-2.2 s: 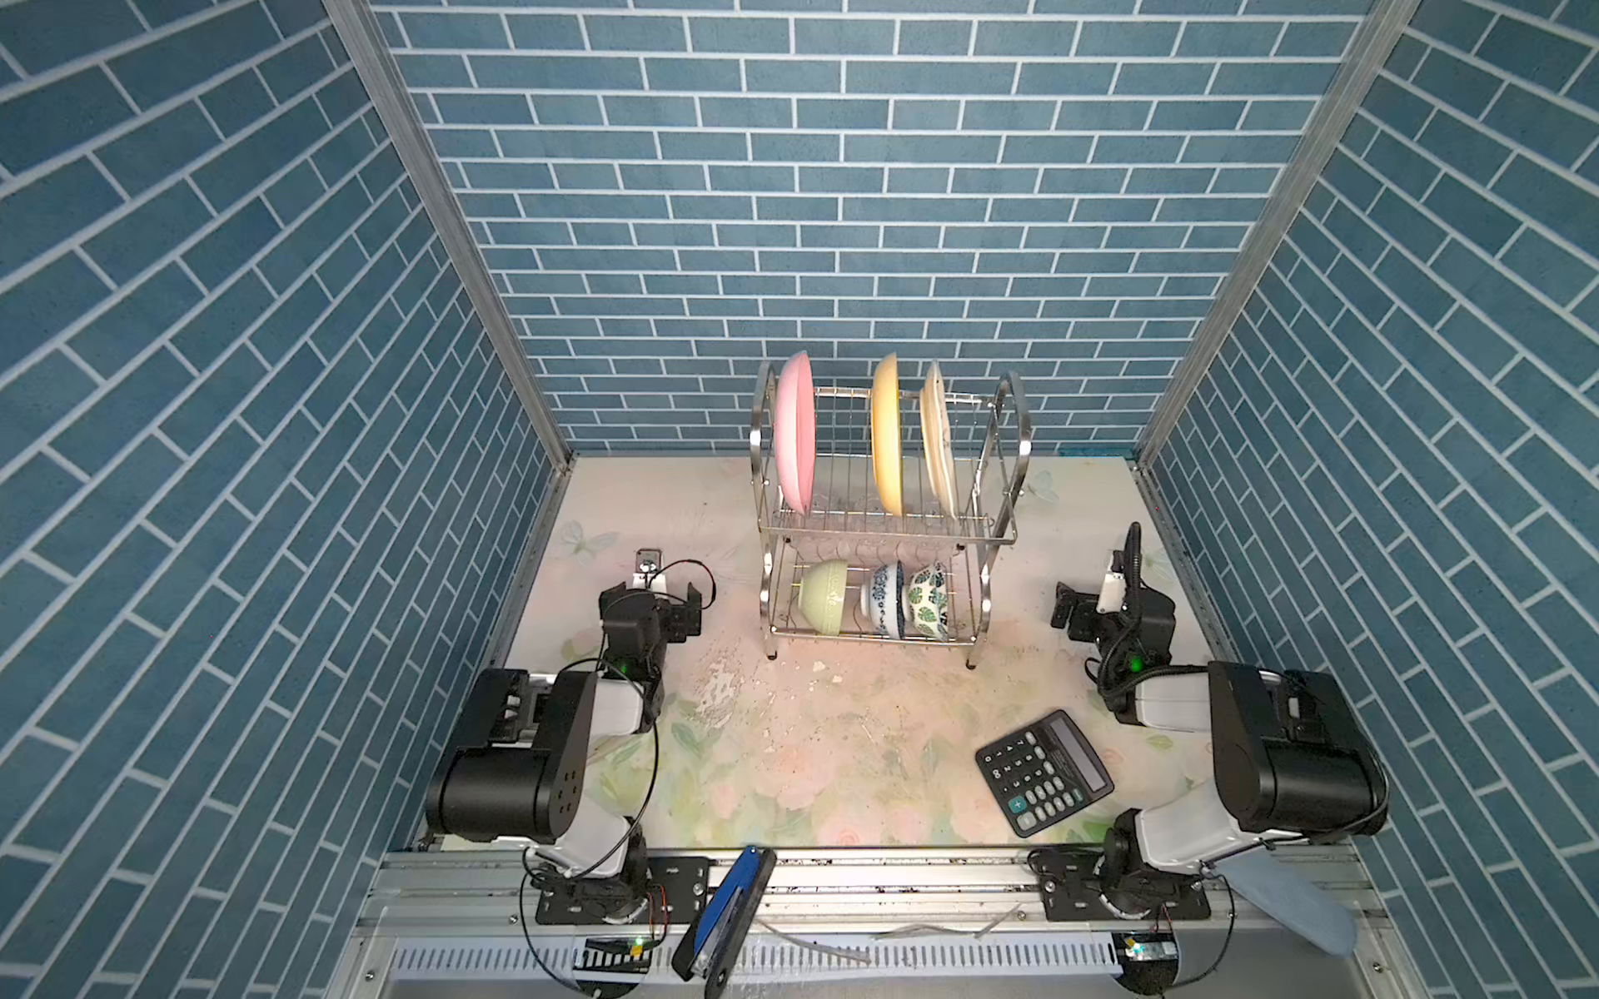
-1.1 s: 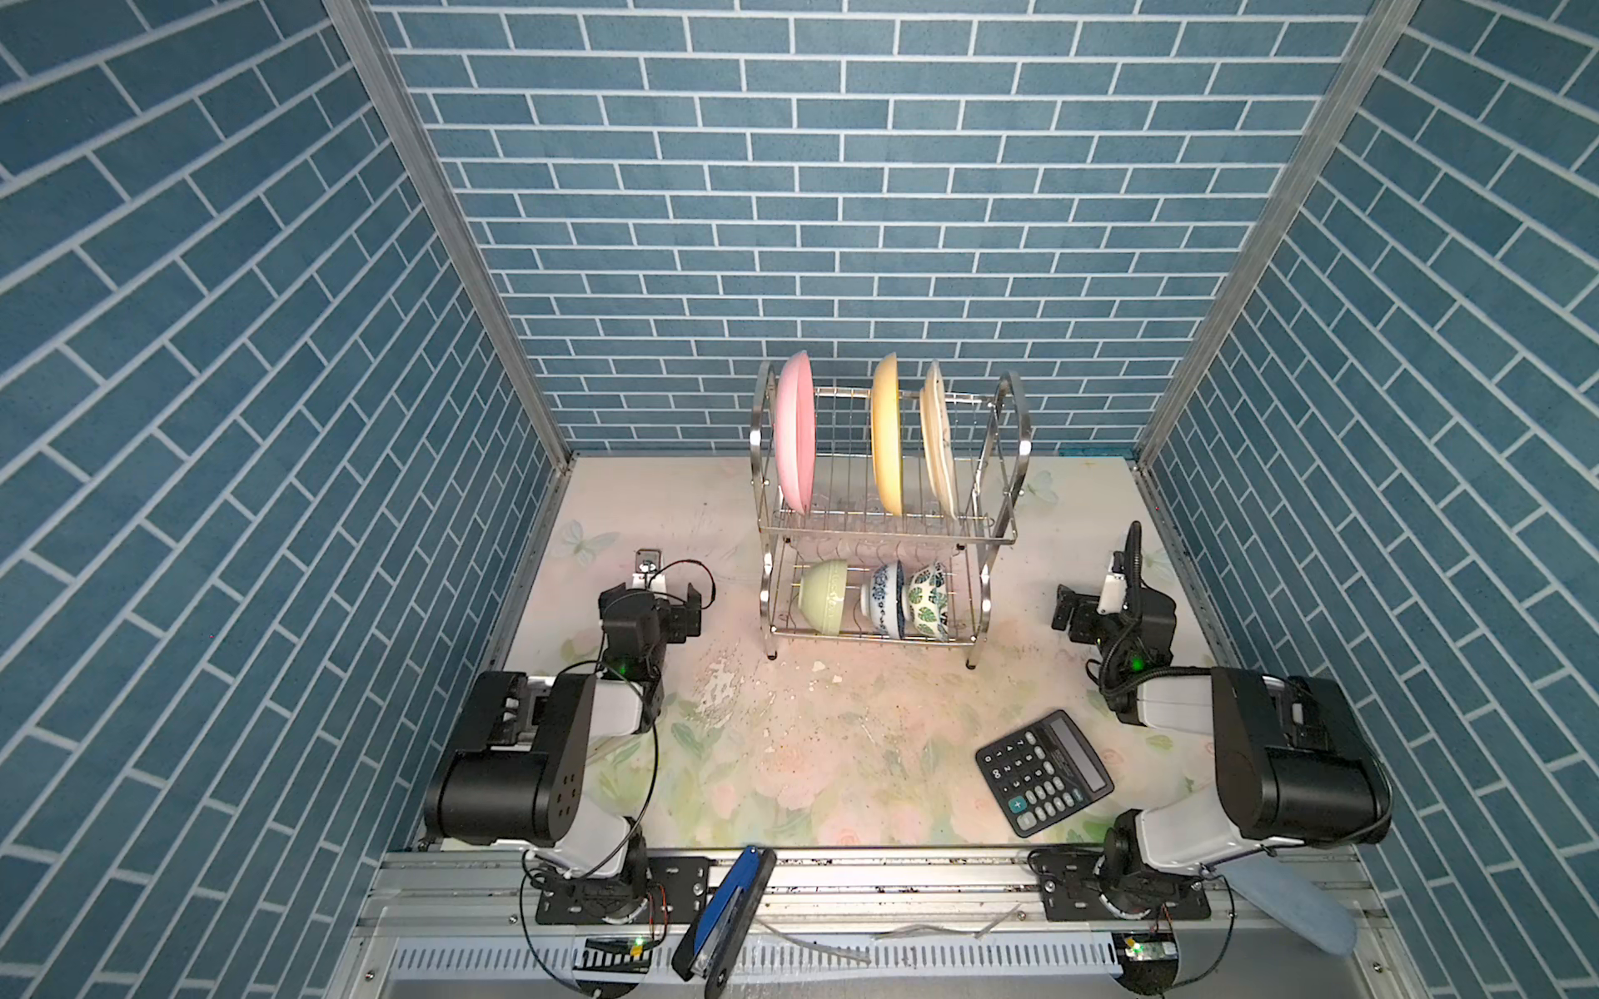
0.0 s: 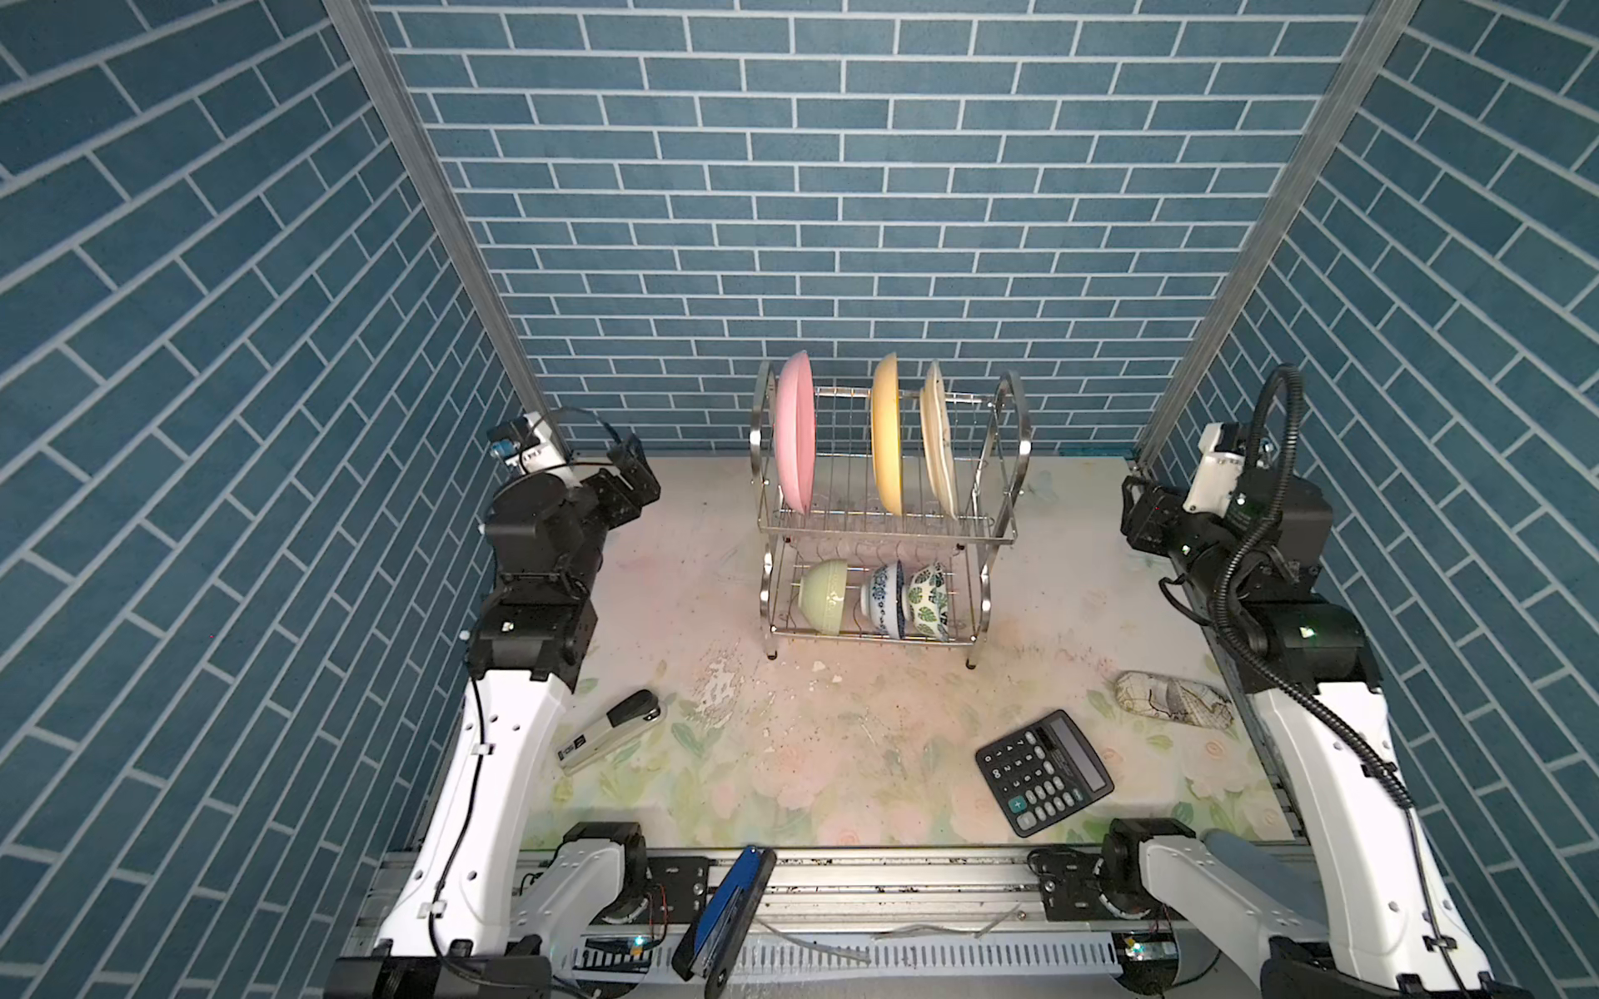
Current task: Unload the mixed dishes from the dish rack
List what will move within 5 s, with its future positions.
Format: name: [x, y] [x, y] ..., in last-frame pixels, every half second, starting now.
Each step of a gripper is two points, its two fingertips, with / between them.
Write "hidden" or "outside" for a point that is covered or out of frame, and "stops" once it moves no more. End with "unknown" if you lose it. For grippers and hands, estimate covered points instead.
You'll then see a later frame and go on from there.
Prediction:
metal dish rack: [884, 509] [884, 509] [884, 509] [883, 508] [880, 503] [878, 479] [877, 454] stops
cream floral plate: [937, 440] [937, 440] [937, 440] [936, 437] [933, 431] [929, 407] [925, 383] stops
yellow plate: [884, 435] [884, 435] [884, 435] [884, 432] [883, 426] [880, 403] [878, 381] stops
pink plate: [795, 432] [795, 432] [795, 432] [793, 431] [790, 426] [793, 403] [796, 381] stops
light green bowl: [822, 597] [822, 597] [822, 597] [822, 596] [822, 591] [822, 565] [822, 539] stops
blue and white bowl: [882, 599] [882, 599] [882, 599] [882, 597] [880, 591] [878, 565] [877, 539] stops
leaf-patterned bowl: [927, 599] [927, 599] [927, 599] [926, 597] [923, 591] [920, 565] [917, 539] stops
robot's left gripper: [570, 474]/[633, 443] [674, 424]/[716, 418] [732, 431]/[766, 435] [748, 432]/[774, 435] [769, 429]/[778, 430] [769, 399]/[777, 399] [774, 375]/[782, 375] [774, 372]/[782, 373] [761, 380]/[787, 381] [740, 376]/[774, 378] [742, 381]/[772, 383]
robot's right gripper: [1127, 484]/[1167, 495] [1047, 437]/[1075, 439] [1003, 439]/[1032, 441] [998, 439]/[1016, 440] [993, 424]/[1002, 425] [980, 392]/[990, 393] [982, 368]/[991, 370] [982, 362]/[990, 365] [974, 371]/[1004, 380] [984, 384]/[1023, 386] [938, 382]/[964, 377]

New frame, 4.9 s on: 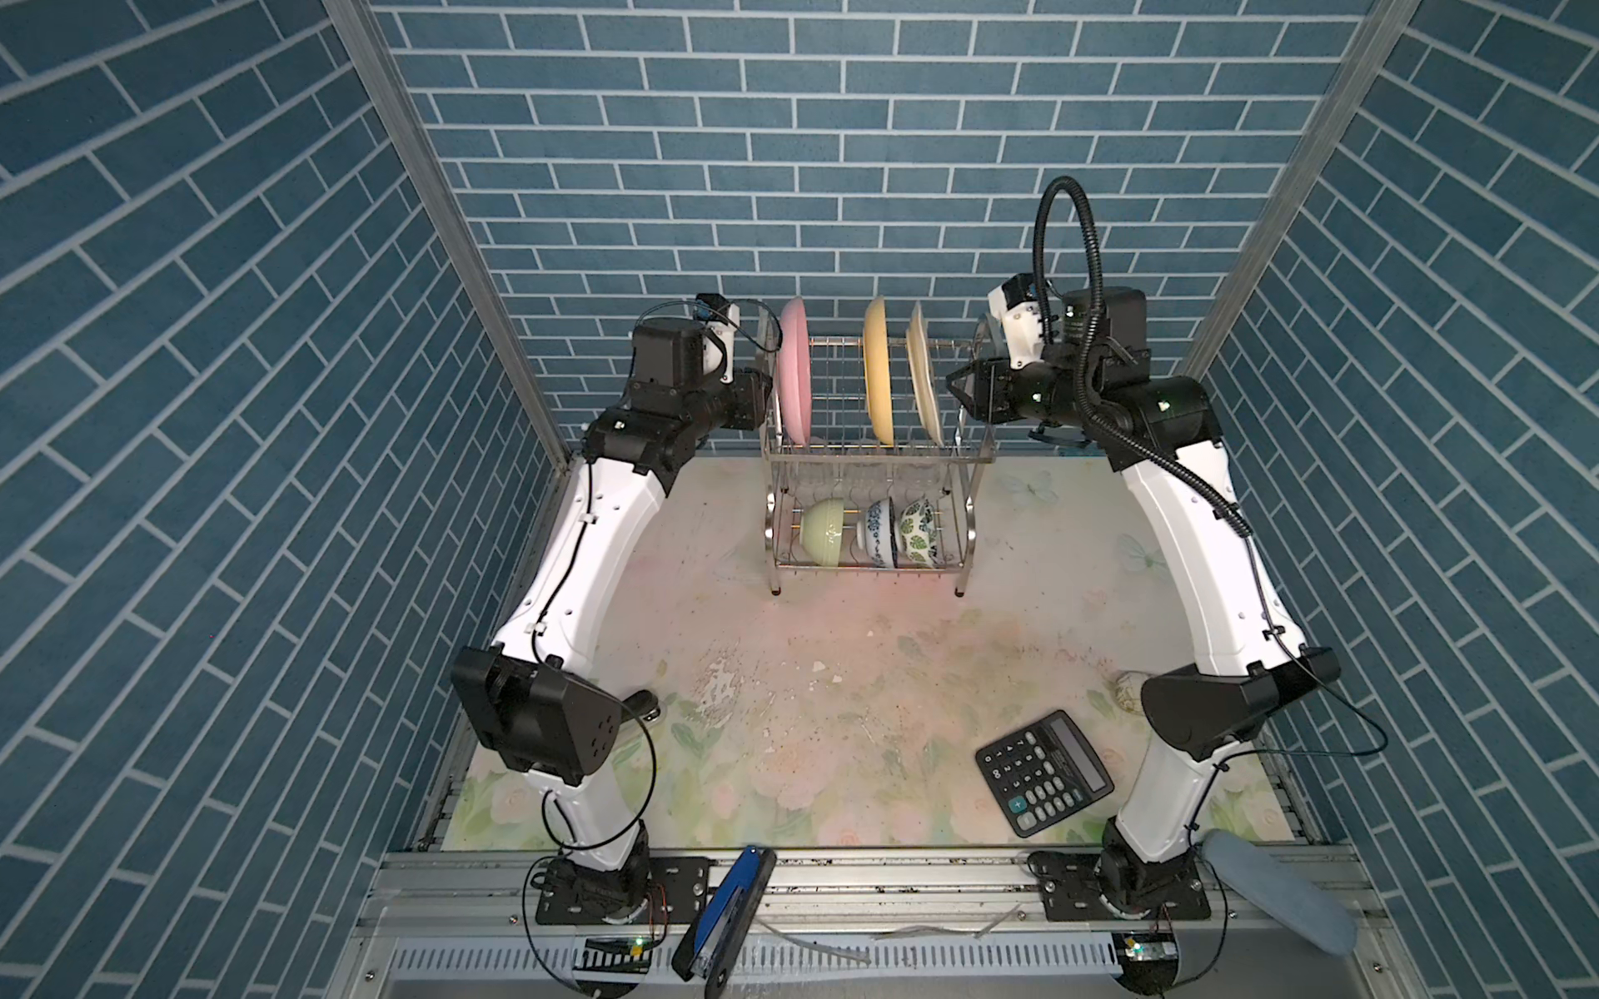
robot's right gripper: [946, 383]/[973, 379] [915, 386]/[936, 381] [903, 382]/[917, 378] [913, 372]/[921, 370] [915, 371]/[922, 369] [916, 366]/[922, 365] [916, 357]/[921, 355] [917, 357]/[922, 355] [923, 345]/[928, 343] [922, 333]/[927, 332] [936, 328]/[941, 326]

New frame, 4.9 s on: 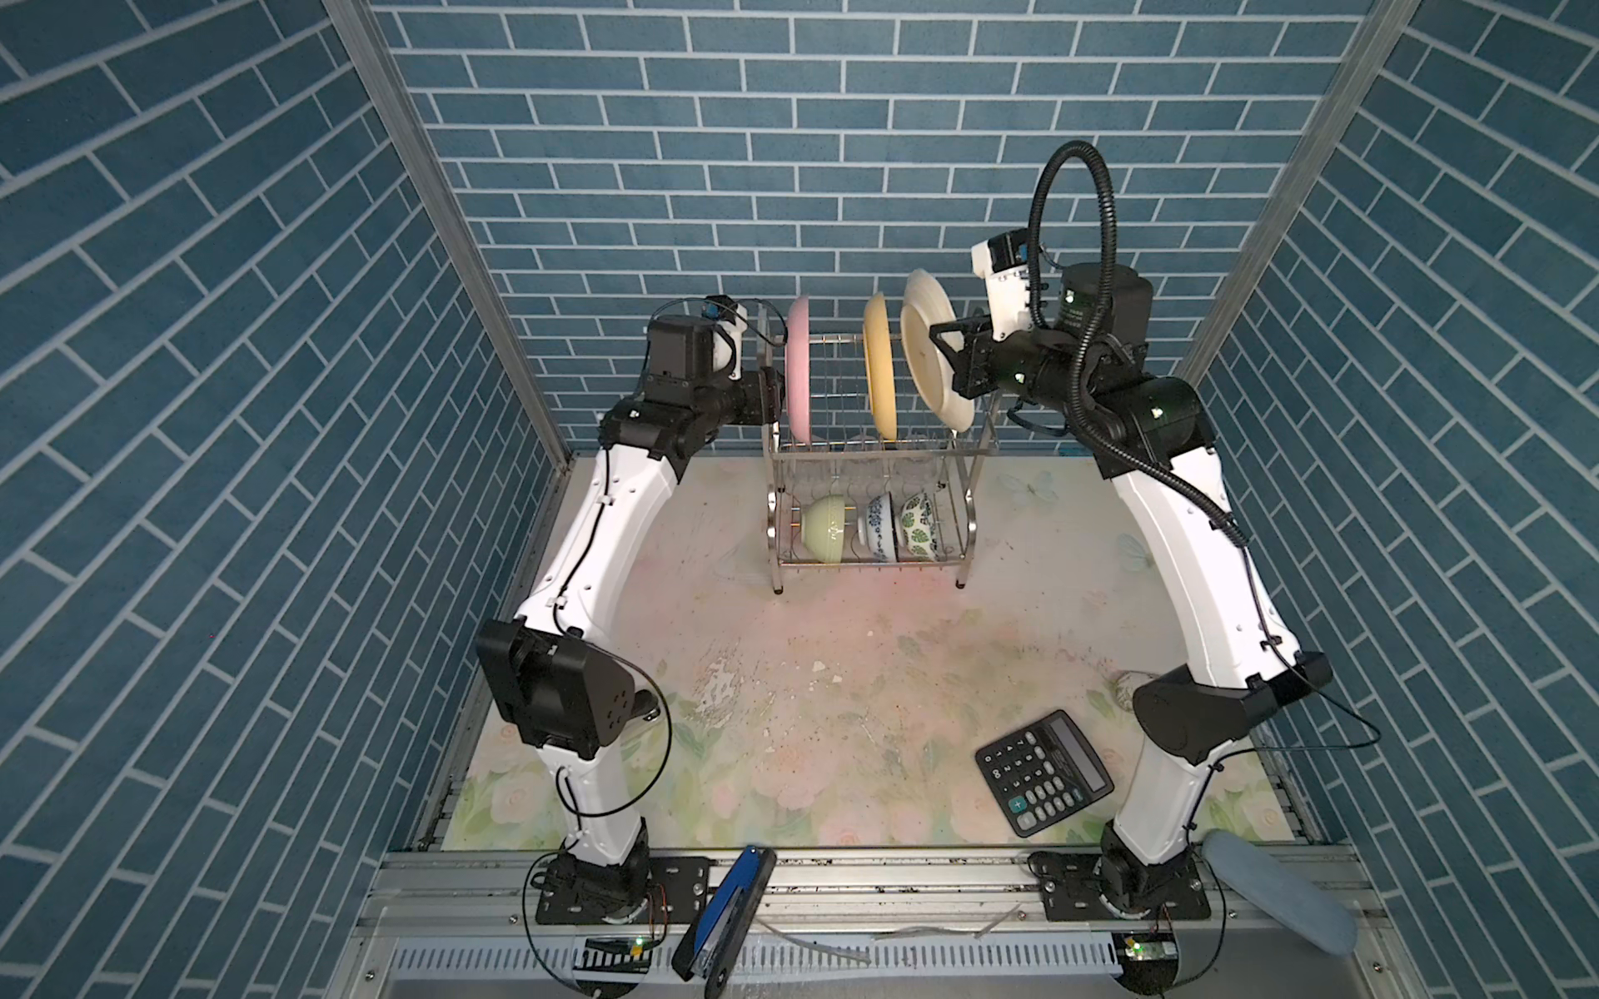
cream floral plate: [937, 350] [916, 406] [895, 462] [839, 554] [832, 619] [817, 634] [806, 638] [798, 652] [792, 672] [790, 687] [810, 677]
robot's left gripper: [746, 382]/[787, 383] [712, 366]/[757, 363] [655, 388]/[706, 378] [662, 471]/[716, 460] [679, 553]/[727, 544] [739, 611]/[775, 603] [767, 637]/[777, 632] [761, 657]/[765, 654] [753, 673]/[759, 670] [756, 685]/[761, 682] [775, 677]/[780, 674]
robot's right gripper: [928, 332]/[933, 330] [924, 365]/[929, 362] [903, 462]/[908, 457] [838, 573]/[843, 566] [801, 659]/[804, 652] [785, 682]/[787, 676] [775, 683]/[777, 678] [768, 714]/[784, 677] [820, 710]/[869, 647] [896, 659]/[951, 625] [925, 636]/[983, 610]

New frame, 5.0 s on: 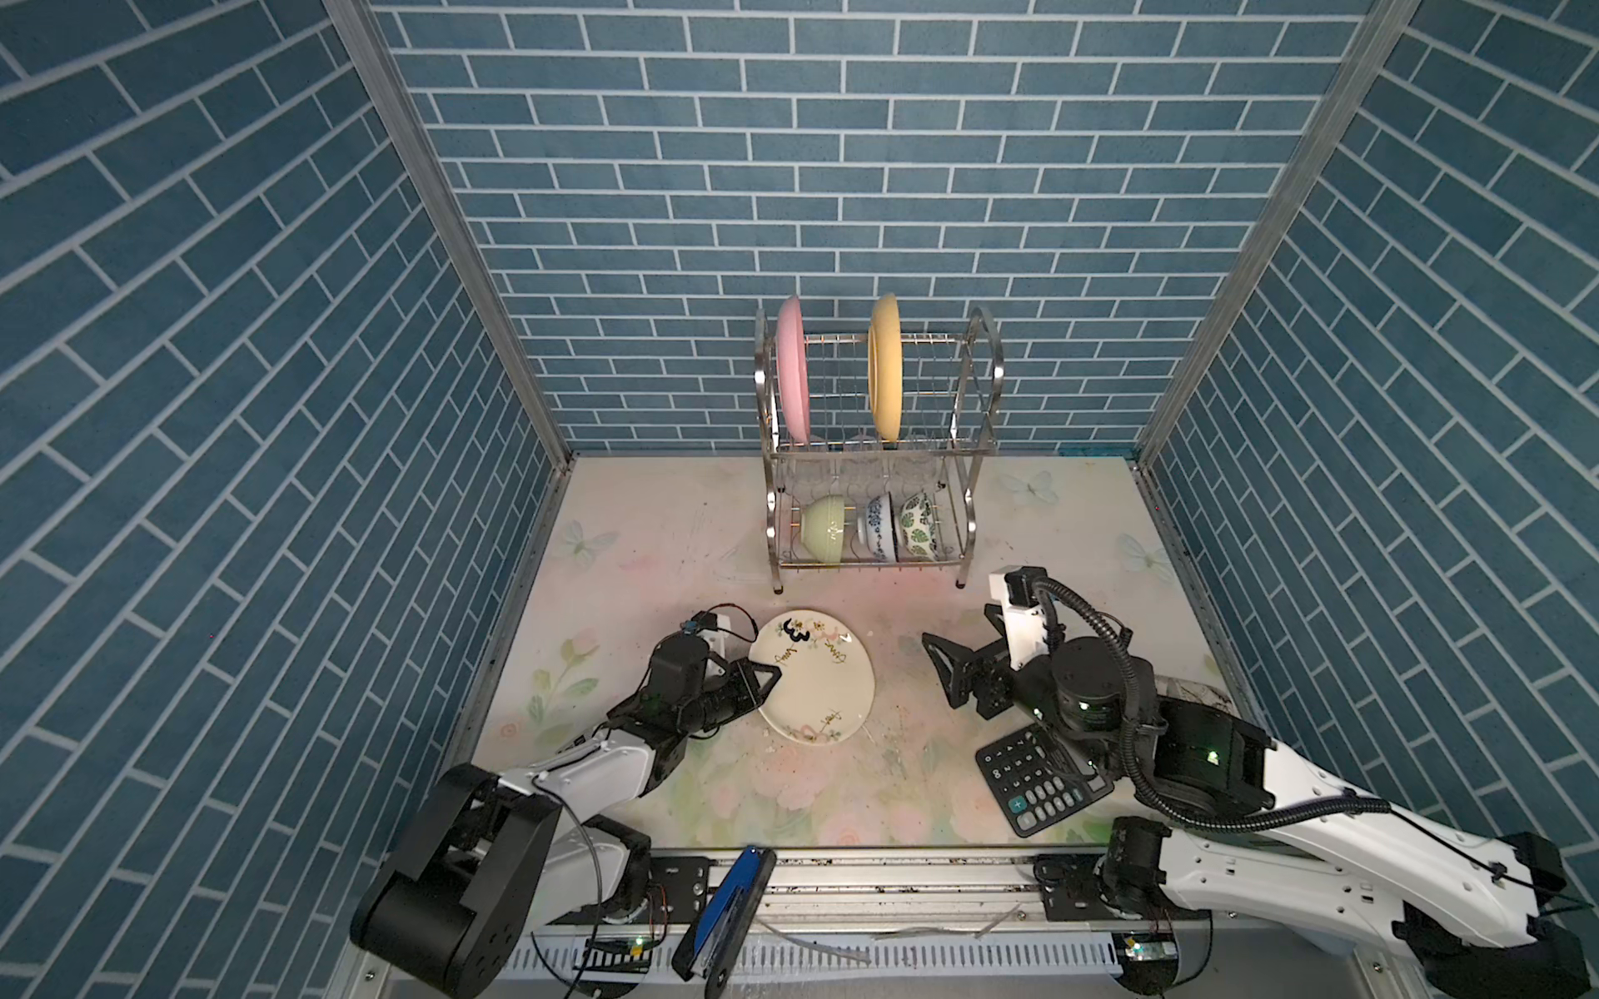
cream floral plate: [809, 677] [847, 679] [872, 677] stops
robot's left gripper: [775, 677]/[780, 674] [813, 678]/[818, 676] [835, 679]/[839, 676] [831, 678]/[841, 670] [818, 676]/[843, 661] [772, 672]/[813, 658] [747, 604]/[790, 596] [734, 561]/[778, 552] [742, 537]/[781, 529] [751, 532]/[782, 525] [757, 523]/[783, 518]
robot's right gripper: [925, 636]/[983, 610] [930, 629]/[989, 606] [934, 623]/[995, 602] [929, 621]/[991, 601] [931, 617]/[994, 599] [935, 610]/[997, 591] [908, 496]/[968, 476] [897, 415]/[947, 401] [882, 395]/[923, 385] [879, 373]/[908, 368] [873, 371]/[884, 370]

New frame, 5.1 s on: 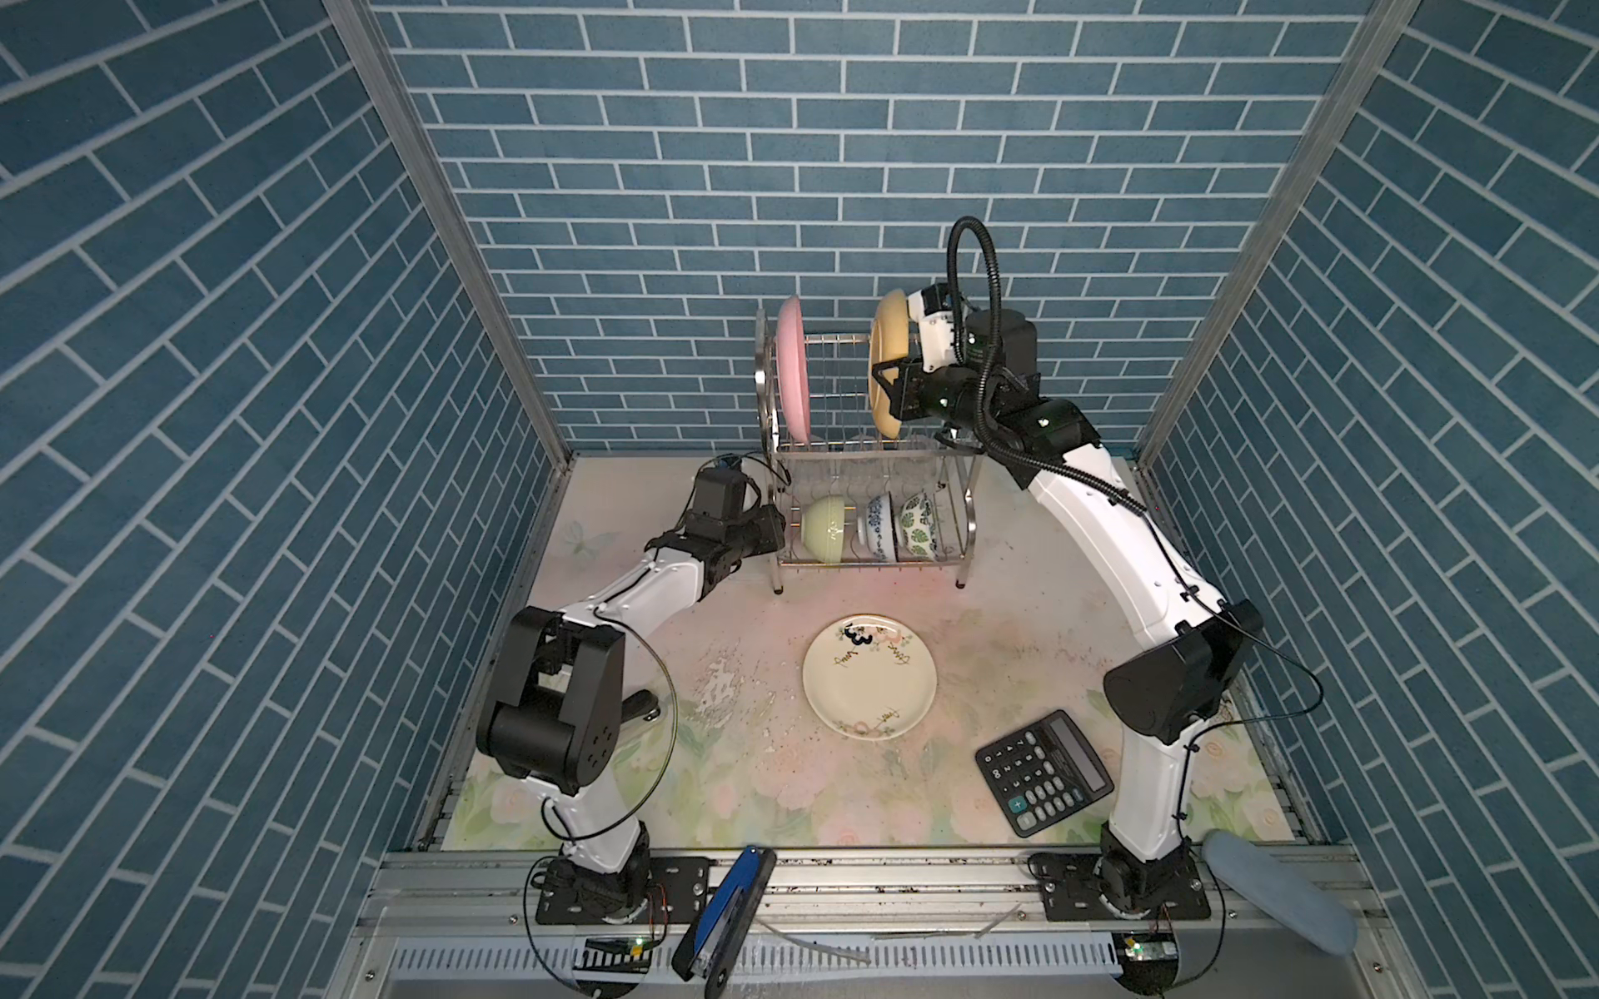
yellow plate: [890, 365] [892, 360] [900, 409] [909, 457] [897, 512] [878, 557] [896, 580] [872, 596] [859, 613] stops
robot's left gripper: [758, 526]/[784, 520] [758, 524]/[784, 519] [754, 524]/[781, 518] [724, 504]/[758, 496] [692, 538]/[739, 524] [703, 566]/[759, 551] [714, 587]/[768, 572] [741, 551]/[790, 534] [786, 570]/[833, 564] [817, 576]/[828, 574] [828, 583]/[835, 582]
robot's right gripper: [875, 370]/[881, 369] [877, 365]/[884, 364] [901, 346]/[908, 345] [910, 454]/[917, 450] [886, 557]/[894, 551] [862, 618]/[868, 609] [883, 637]/[889, 628] [857, 660]/[863, 650] [842, 674]/[847, 664] [841, 656]/[845, 647] [832, 679]/[864, 626]

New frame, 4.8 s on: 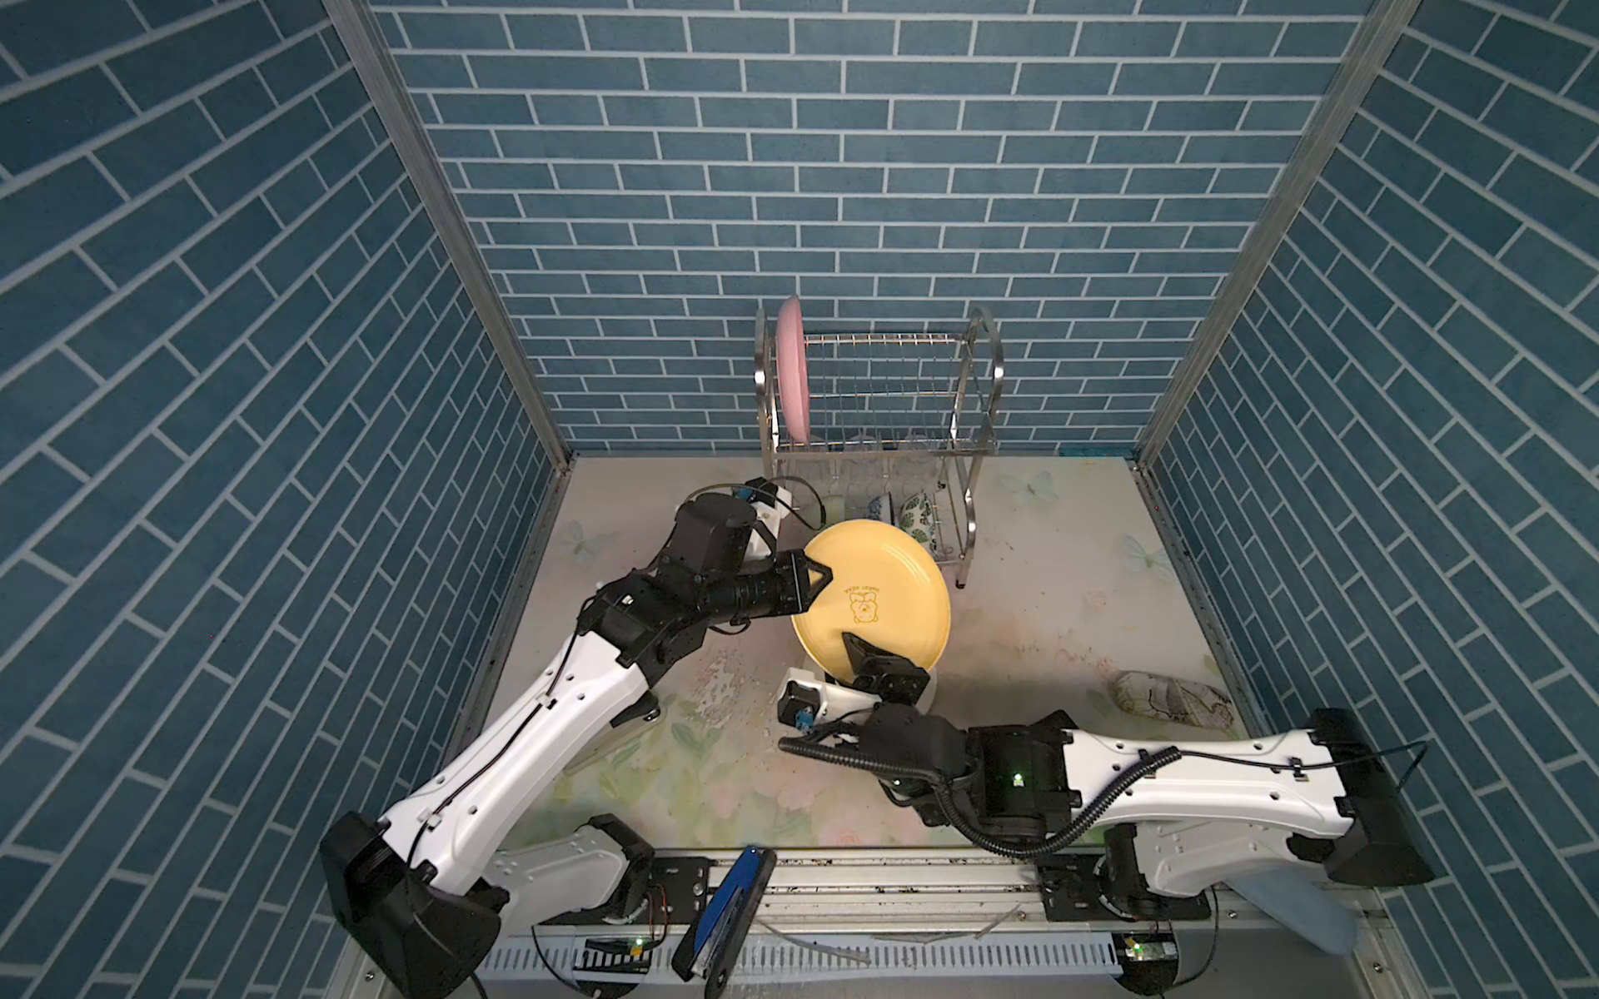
yellow plate: [872, 602] [865, 621] [860, 630] [865, 634] [869, 632] [869, 642] [871, 646] [877, 651] [880, 654] [869, 667] [869, 669]
robot's left gripper: [825, 576]/[832, 575] [821, 595]/[828, 594] [814, 610]/[820, 609] [818, 614]/[824, 612] [823, 618]/[829, 616] [826, 626]/[831, 624] [821, 636]/[832, 631] [800, 651]/[836, 638] [781, 647]/[823, 635] stops
robot's right gripper: [830, 667]/[846, 635] [850, 678]/[894, 613] [933, 613]/[982, 588] [947, 626]/[986, 627] [915, 635]/[947, 638] [921, 626]/[933, 628] [924, 637]/[927, 637] [933, 640]/[937, 641] [937, 644]/[940, 645] [928, 653]/[931, 653] [918, 651]/[944, 650]

